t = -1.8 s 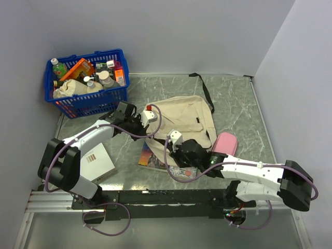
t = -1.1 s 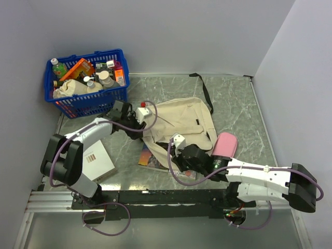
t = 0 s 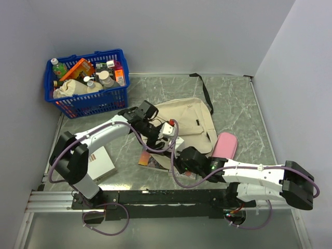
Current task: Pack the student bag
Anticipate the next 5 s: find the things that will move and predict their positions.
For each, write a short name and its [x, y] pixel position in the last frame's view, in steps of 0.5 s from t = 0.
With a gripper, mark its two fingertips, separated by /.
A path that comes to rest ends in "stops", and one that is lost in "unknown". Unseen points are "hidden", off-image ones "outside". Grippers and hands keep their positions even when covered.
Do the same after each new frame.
beige backpack: [181, 129] [179, 127] [177, 124] [172, 121] [169, 129] [166, 134] [166, 131] stops
robot's left gripper: [167, 141]/[164, 155] [170, 141]/[170, 141] [158, 94]/[158, 94] [153, 102]/[153, 102] [149, 103]/[149, 103] [149, 105]/[149, 105] [155, 99]/[155, 99] [157, 103]/[157, 103] stops
robot's right gripper: [171, 162]/[172, 162] [171, 162]/[171, 161] [168, 144]/[169, 144] [165, 149]/[171, 146] [136, 160]/[142, 154] [126, 163]/[132, 156] [135, 162]/[145, 152] [120, 174]/[125, 167] [110, 169]/[114, 164] [109, 166]/[114, 162] [111, 168]/[113, 167]

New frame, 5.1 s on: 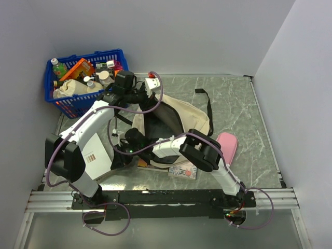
beige backpack: [169, 131] [169, 131] [170, 131] [171, 131] [171, 130] [170, 131] [166, 133] [163, 134] stops
white book: [92, 159] [94, 156] [108, 155] [141, 151] [164, 147] [168, 148] [167, 152] [165, 155] stops
robot's left gripper: [159, 103]/[159, 103] [159, 103]/[159, 103] [160, 99]/[160, 99] [161, 99]/[161, 99] [163, 100]/[163, 100] [164, 102]/[164, 102] [158, 116]/[158, 116] [148, 133]/[150, 144] [157, 113]/[162, 129] [170, 95]/[174, 113] [165, 121]/[163, 136]
robot's right gripper: [111, 168]/[113, 167] [117, 165]/[117, 165] [130, 164]/[130, 164] [162, 167]/[162, 167] [183, 164]/[183, 164] [189, 166]/[189, 166] [195, 170]/[195, 170] [191, 166]/[191, 166] stops

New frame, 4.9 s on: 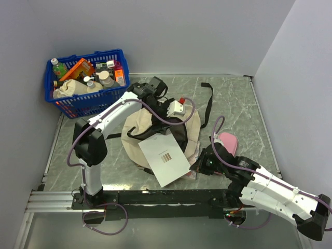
white book: [164, 157] [165, 158] [167, 158] [166, 149] [165, 146] [165, 148] [164, 149] [163, 155] [160, 160] [159, 161] [159, 157]
robot's left gripper: [168, 119]/[166, 134] [167, 123]/[167, 123] [171, 124]/[171, 124] [165, 144]/[165, 144] [169, 139]/[169, 139] [171, 138]/[171, 138] [172, 137]/[172, 137] [173, 137]/[173, 137] [174, 136]/[174, 136] stops
robot's right gripper: [191, 168]/[191, 168] [192, 169]/[192, 169] [193, 170]/[193, 170] [186, 150]/[186, 150] [184, 135]/[186, 136] [184, 146]/[192, 150] [180, 150]/[187, 152] [174, 163]/[181, 163] [177, 163]/[188, 164] [170, 167]/[179, 169] [171, 164]/[175, 167]

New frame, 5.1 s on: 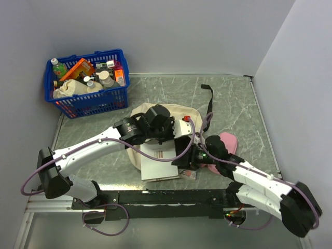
beige backpack: [164, 138] [167, 140] [167, 139] [155, 133] [149, 138] [141, 140] [138, 143] [135, 144] stops
white book: [159, 156] [161, 150] [165, 145] hidden [146, 144] [136, 144] [131, 146] stops
pink pencil case: [223, 153] [223, 153] [223, 153] [223, 153] [223, 153] [223, 153] [223, 153] [223, 153] [221, 151] [219, 149] [211, 147]
robot's left gripper: [175, 134]/[175, 134] [180, 125]/[180, 125] [178, 129]/[178, 129] [170, 129]/[170, 129] [146, 125]/[146, 125] [132, 121]/[132, 121] [124, 130]/[124, 130] [120, 122]/[120, 122] [126, 123]/[126, 123] [127, 124]/[127, 124] [129, 123]/[129, 123]
robot's right gripper: [172, 163]/[176, 166] [174, 157]/[177, 163] [175, 136]/[178, 142] [149, 119]/[155, 125] [156, 129]/[166, 133] [138, 144]/[147, 143] [158, 132]/[170, 132] [211, 134]/[225, 145] [221, 145]/[234, 158] [215, 142]/[228, 153] [204, 136]/[218, 145]

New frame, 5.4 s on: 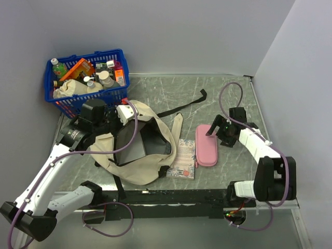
pink pencil case: [206, 145] [204, 145] [200, 143] [202, 145] [187, 138] [163, 141] [151, 138] [152, 137] [154, 137] [151, 135] [149, 132]
robot's left gripper: [129, 123]/[129, 123] [130, 120]/[130, 120] [132, 120]/[132, 120] [132, 120]/[132, 120] [132, 120]/[132, 120] [134, 120]/[134, 120] [136, 122]/[136, 122] [137, 125]/[137, 125] stops
robot's right gripper: [207, 135]/[220, 143] [200, 137]/[211, 145] [197, 135]/[208, 141] [196, 146]/[201, 149] [187, 140]/[192, 140] [160, 151]/[165, 150] [143, 138]/[150, 136] [157, 135]/[169, 132] [173, 155]/[174, 155] [163, 147]/[163, 147] [153, 137]/[154, 137]

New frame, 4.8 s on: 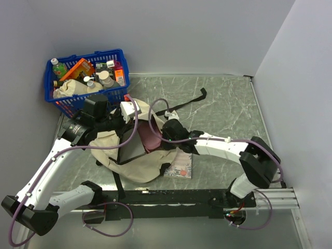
beige backpack: [134, 142] [134, 142] [130, 142] [126, 141] [124, 139] [123, 135] [123, 132] stops
floral paperback book: [178, 158] [178, 158] [174, 158] [168, 158] [167, 158] [164, 158] [159, 158] [157, 156] [154, 154] [148, 151] [152, 156]
robot's left gripper: [137, 125]/[137, 125] [135, 126]/[135, 126] [135, 130]/[135, 130] [138, 141]/[138, 141] [133, 151]/[133, 151] [134, 139]/[134, 139] [135, 136]/[135, 136] [141, 142]/[141, 142] [144, 143]/[144, 143] stops
robot's right gripper: [161, 144]/[161, 144] [156, 139]/[167, 138] [188, 158]/[201, 163] [174, 155]/[182, 161] [173, 154]/[181, 161] [173, 154]/[182, 161] [164, 154]/[172, 162] [161, 150]/[170, 157] [156, 148]/[165, 153] [144, 150]/[152, 151] [148, 155]/[157, 156]

